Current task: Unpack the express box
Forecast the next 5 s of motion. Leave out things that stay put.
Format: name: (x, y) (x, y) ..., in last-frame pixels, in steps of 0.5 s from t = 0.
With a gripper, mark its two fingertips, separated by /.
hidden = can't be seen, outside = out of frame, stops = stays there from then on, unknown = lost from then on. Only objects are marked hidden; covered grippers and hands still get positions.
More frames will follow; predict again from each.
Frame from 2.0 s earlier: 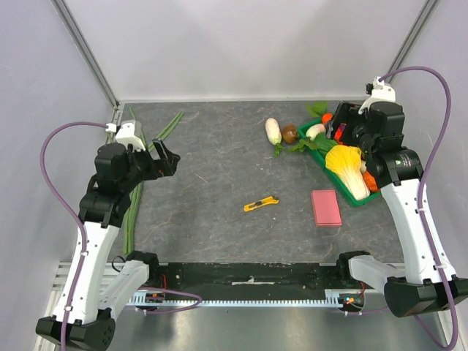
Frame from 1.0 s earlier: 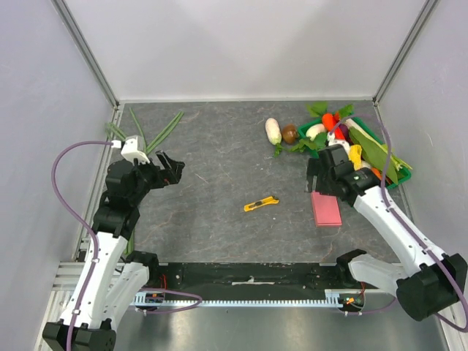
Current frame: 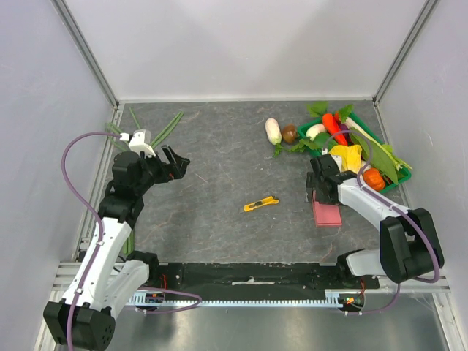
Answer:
pink cardboard box: (326, 208) (320, 208) (300, 210) (247, 189) (222, 191) (222, 191) (222, 191) (222, 191) (222, 191) (222, 190) (225, 187)
robot's left gripper: (167, 163)/(188, 160) (167, 162)/(188, 159) (167, 165)/(187, 161) (159, 175)/(181, 169) (160, 179)/(182, 173) (180, 185)/(197, 177) (192, 191)/(204, 183) (198, 194)/(210, 187) (202, 195)/(213, 189) (210, 196)/(218, 192) (217, 193)/(220, 191)
robot's right gripper: (313, 200)/(337, 203) (306, 204)/(329, 206) (288, 207)/(308, 208) (236, 182)/(256, 180) (210, 186)/(231, 183) (223, 184)/(238, 181) (235, 189)/(238, 189) (235, 191)/(241, 189) (232, 189)/(239, 187) (235, 190)/(235, 190) (237, 187)/(237, 187)

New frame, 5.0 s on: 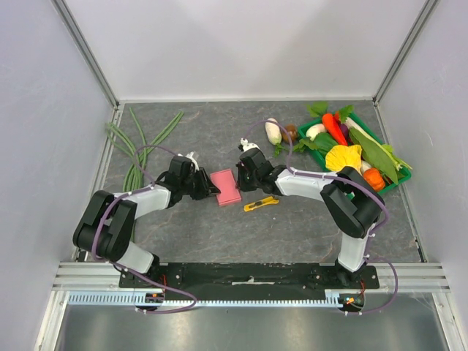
pink cardboard box: (225, 187) (231, 185) (234, 182) (235, 181) (231, 183) (222, 188) (216, 195) stops
robot's left gripper: (217, 193)/(220, 191) (226, 186)/(229, 185) (234, 177)/(237, 177) (218, 161)/(227, 160) (175, 172)/(196, 164) (169, 185)/(190, 176) (168, 185)/(190, 177) (166, 182)/(188, 175) (181, 179)/(201, 178) (188, 179)/(208, 179) (187, 177)/(207, 178)
robot's right gripper: (237, 187)/(237, 187) (242, 185)/(242, 185) (243, 196)/(243, 196) (242, 175)/(256, 173) (229, 179)/(247, 177) (223, 188)/(229, 188) (210, 196)/(219, 197) (229, 188)/(248, 188) (254, 187)/(273, 180) (258, 209)/(267, 192) (257, 209)/(264, 194)

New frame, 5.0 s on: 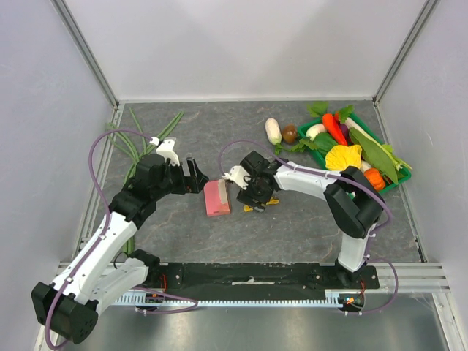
yellow utility knife: (261, 204) (262, 203) (262, 203) (259, 201) (255, 198) (249, 198) (245, 196) (245, 185) (245, 167) (235, 142) (233, 138)
robot's left gripper: (187, 177)/(207, 178) (187, 177)/(207, 178) (188, 179)/(208, 180) (197, 182)/(215, 181) (208, 186)/(224, 184) (223, 189)/(235, 185) (234, 183)/(241, 180) (239, 182)/(239, 182) (235, 158)/(235, 158) (221, 133)/(221, 133) (220, 135)/(220, 135)
robot's right gripper: (257, 210)/(263, 194) (258, 206)/(262, 200) (260, 214)/(268, 205) (263, 213)/(265, 211) (258, 200)/(260, 199) (251, 201)/(253, 199) (250, 201)/(252, 199) (249, 201)/(253, 198) (251, 161)/(273, 155) (243, 144)/(255, 140) (230, 144)/(235, 141)

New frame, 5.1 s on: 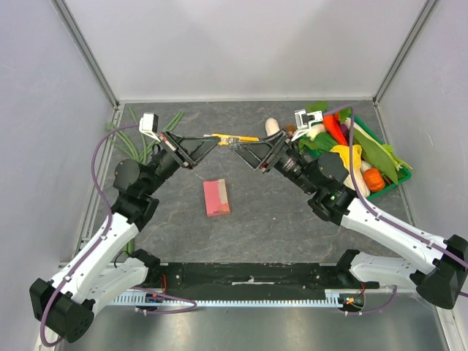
yellow utility knife: (233, 139) (233, 140) (233, 143) (234, 147) (248, 153) (239, 175) hidden hidden hidden hidden hidden
robot's left gripper: (219, 137)/(219, 137) (218, 139)/(218, 139) (216, 143)/(216, 143) (216, 151)/(216, 148) (199, 166)/(213, 160) (198, 197)/(214, 191) (204, 206)/(220, 200) (207, 205)/(217, 200) stops
robot's right gripper: (230, 144)/(234, 142) (226, 143)/(229, 142) (224, 143)/(226, 143) (226, 144)/(226, 144) (241, 150)/(241, 150) (231, 171)/(231, 171) (231, 178)/(231, 178) stops

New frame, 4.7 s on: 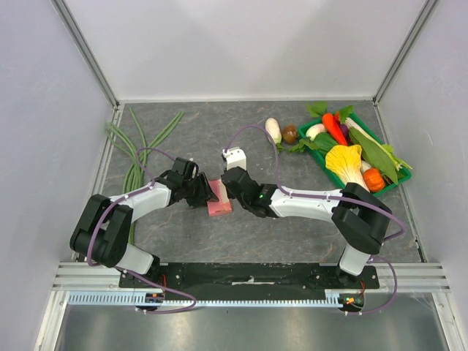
robot's right gripper: (229, 181)/(229, 181) (229, 181)/(230, 181) (230, 182)/(230, 182) (231, 186)/(231, 186) (233, 192)/(234, 192) (235, 197)/(236, 196) (236, 200)/(236, 200) (236, 199)/(237, 199) (238, 200)/(238, 200) (235, 183)/(236, 183) (229, 163)/(229, 163)

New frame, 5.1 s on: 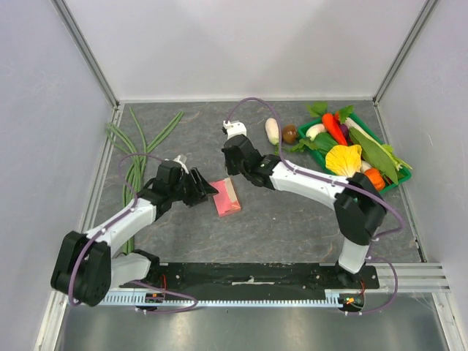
robot's left gripper: (209, 198)/(217, 192) (219, 224)/(221, 223) (223, 220)/(225, 220) (211, 207)/(213, 206) (216, 190)/(218, 189) (220, 181)/(224, 178) (205, 185)/(215, 178) (208, 196)/(216, 191) (208, 198)/(215, 193) stops
robot's right gripper: (229, 162)/(229, 162) (226, 167)/(227, 167) (230, 171)/(230, 171) (247, 179)/(247, 179) (249, 200)/(249, 200) (241, 207)/(242, 207) (234, 200)/(234, 200) (220, 197)/(220, 197) stops

